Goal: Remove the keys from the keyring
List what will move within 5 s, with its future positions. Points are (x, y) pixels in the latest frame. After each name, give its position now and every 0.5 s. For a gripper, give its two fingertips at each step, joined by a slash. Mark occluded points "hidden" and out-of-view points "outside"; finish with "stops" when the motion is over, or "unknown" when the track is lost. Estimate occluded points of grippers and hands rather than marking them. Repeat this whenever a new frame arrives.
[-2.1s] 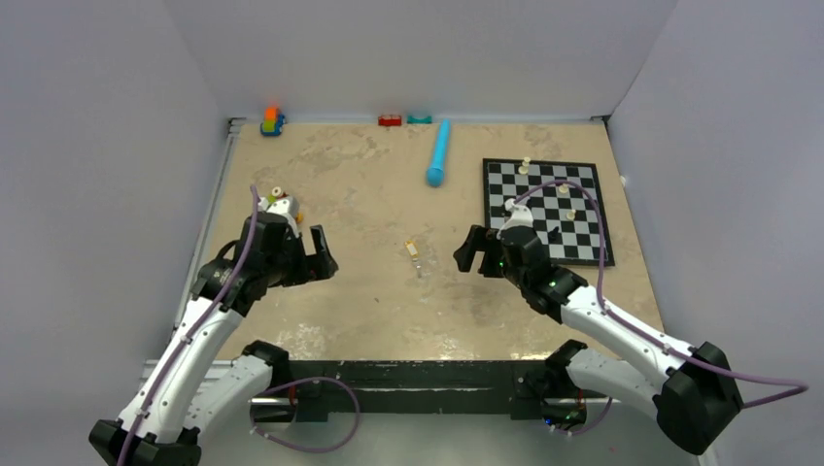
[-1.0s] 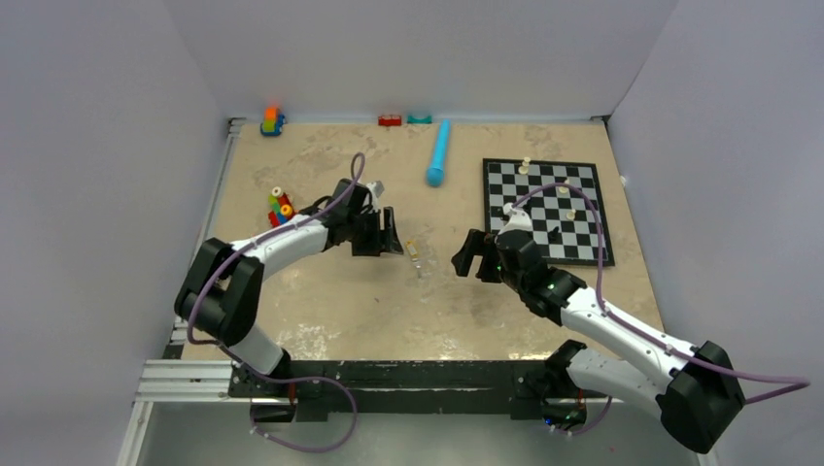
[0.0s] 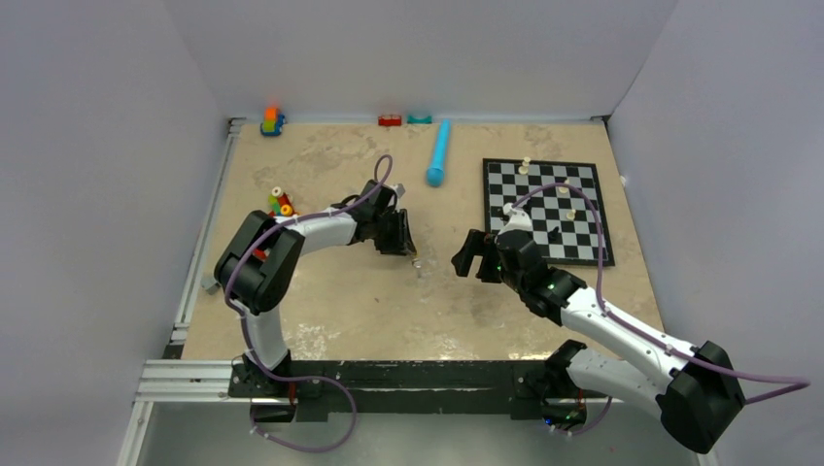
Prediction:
robot's left gripper: (406, 253)/(415, 252) (409, 253)/(416, 252) (409, 254)/(415, 253) (409, 256)/(415, 255) (411, 258)/(411, 258) (409, 259)/(409, 259) (408, 247)/(408, 247) (384, 253)/(411, 250) (392, 250)/(414, 250) (396, 257)/(414, 259) (397, 257)/(413, 260)
robot's right gripper: (453, 259)/(486, 262) (454, 261)/(487, 264) (454, 261)/(487, 264) (454, 262)/(487, 265) (454, 262)/(487, 265) (453, 262)/(485, 265) (438, 255)/(465, 253) (438, 259)/(465, 258) stops

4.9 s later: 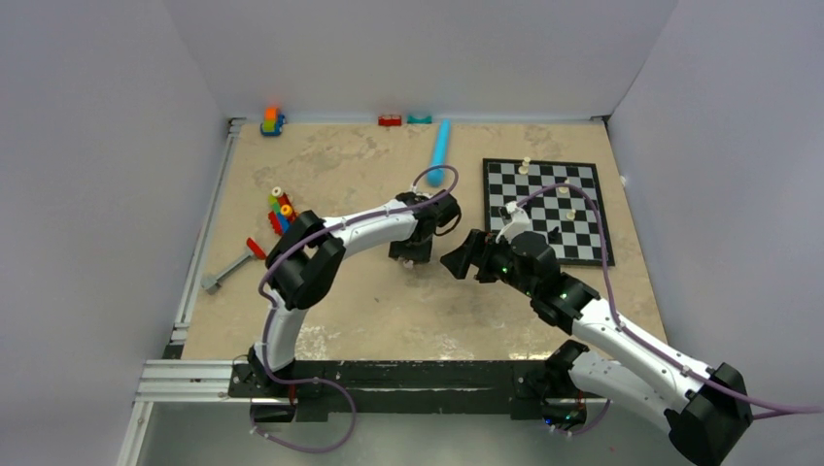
keyring with silver key and yellow tag: (409, 260) (409, 260) (407, 259) (403, 259) (428, 272) (444, 280) stops
robot's left gripper: (397, 258)/(414, 261) (399, 260)/(408, 262) (401, 260)/(403, 261) (399, 259)/(399, 259) (430, 266)/(430, 266) (445, 275)/(445, 275) stops
robot's right gripper: (442, 259)/(469, 259) (442, 259)/(469, 258) (442, 259)/(469, 258) (442, 259)/(470, 259) (442, 252)/(466, 242) (453, 261)/(465, 246) (452, 269)/(458, 257) (461, 265)/(467, 250) (454, 274)/(458, 258) (453, 271)/(455, 263) (452, 271)/(454, 264)

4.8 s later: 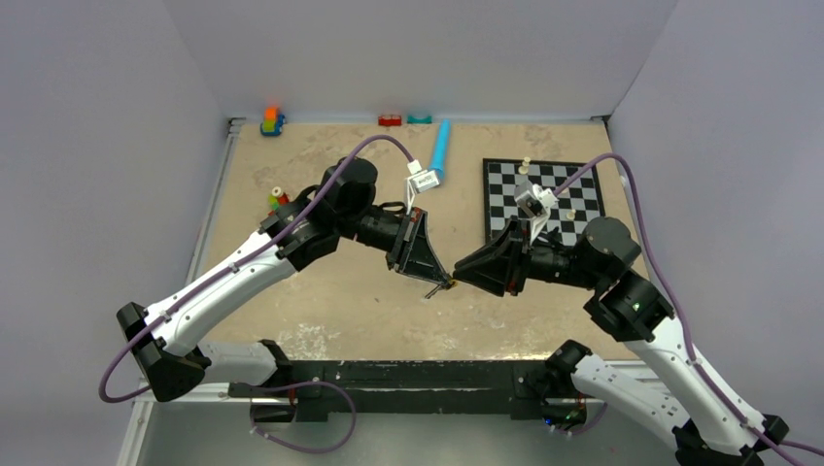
keyring with silver key and yellow tag: (442, 286) (442, 286) (445, 290) (444, 290) (438, 291) (433, 268) (434, 253) (435, 252) (433, 258) (428, 264) (421, 264)
robot's left gripper: (448, 280)/(448, 280) (448, 280)/(448, 280) (446, 277)/(451, 282) (441, 276)/(445, 282) (430, 278)/(431, 287) (423, 245)/(427, 253) (424, 243)/(428, 251) (436, 250)/(436, 251) (433, 255)/(433, 255) (427, 263)/(427, 264) (417, 264)/(418, 264)
robot's right gripper: (453, 272)/(454, 264) (452, 271)/(452, 269) (454, 271)/(454, 271) (457, 285)/(457, 285) (449, 287)/(449, 287) (437, 243)/(437, 243) (442, 234)/(442, 234) (442, 232)/(442, 232) (446, 241)/(446, 241) (441, 249)/(441, 249) (433, 248)/(437, 227)

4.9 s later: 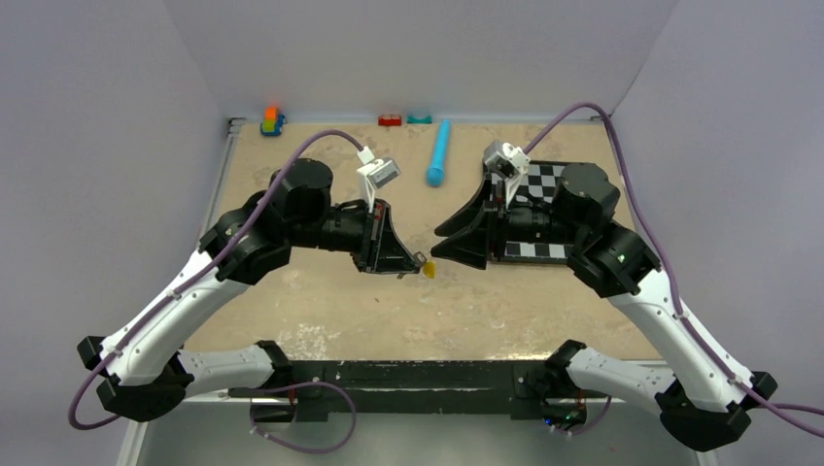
keyring with silver key and yellow tag: (422, 266) (407, 243) (430, 244) (442, 236) (445, 230) (446, 219) (445, 213) stops
robot's left gripper: (419, 266)/(420, 266) (407, 246)/(407, 246) (427, 241)/(427, 241) (439, 237)/(439, 236) (441, 231)/(441, 231) (442, 221)/(442, 221) (442, 212)/(442, 211) stops
robot's right gripper: (433, 249)/(436, 230) (443, 231)/(454, 215) (440, 232)/(454, 219) (454, 233)/(468, 217) (450, 236)/(462, 220) (460, 228)/(474, 209) (461, 220)/(475, 201) (445, 218)/(456, 199) (442, 215)/(452, 197) (440, 213)/(448, 200) (441, 208)/(444, 202)

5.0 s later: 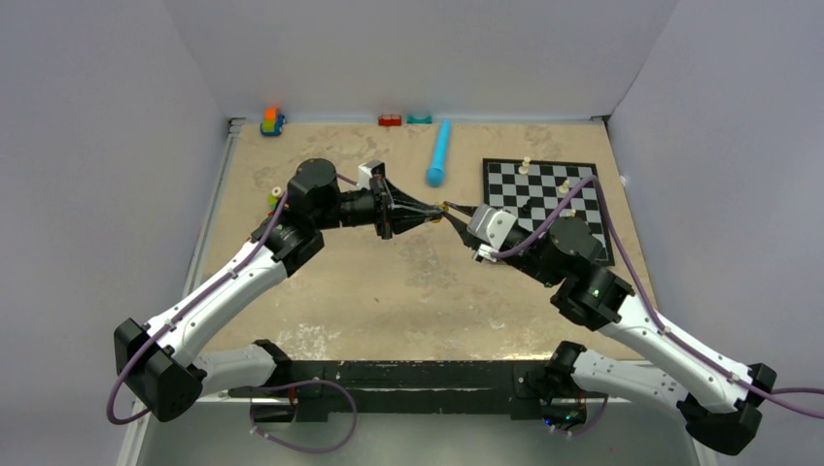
robot's right gripper: (440, 208)/(444, 202) (441, 209)/(445, 200) (443, 204)/(445, 201) (443, 204)/(445, 201) (445, 201)/(445, 201) (453, 202)/(453, 202) (441, 216)/(457, 188) (443, 204)/(455, 184) (440, 199)/(444, 192) (441, 197)/(441, 197) (445, 201)/(450, 192)

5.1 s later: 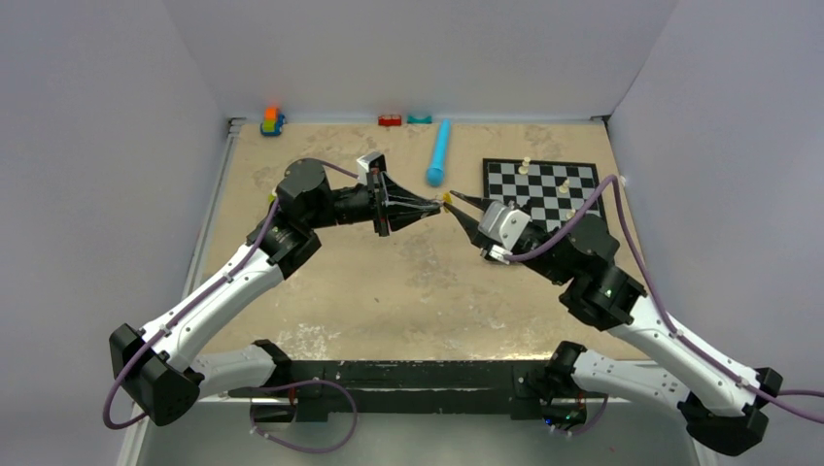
keyring with silver key and yellow tag: (443, 200) (440, 200) (439, 201) (441, 203) (441, 211) (424, 275) (414, 315) stops
robot's left gripper: (439, 206)/(439, 206) (439, 206)/(439, 206) (439, 206)/(439, 205) (439, 206)/(439, 206) (439, 206)/(439, 205) (439, 203)/(438, 197) (439, 212)/(438, 203) (403, 265)/(418, 248) (347, 292)/(368, 284) (346, 295)/(365, 289) (341, 291)/(361, 286)
robot's right gripper: (445, 201)/(450, 192) (440, 199)/(445, 191) (440, 198)/(440, 198) (439, 199)/(440, 199) (448, 200)/(448, 200) (453, 197)/(454, 197) (455, 205)/(459, 198) (444, 253)/(457, 243) (429, 304)/(441, 297) (419, 315)/(433, 308) (414, 312)/(432, 310)

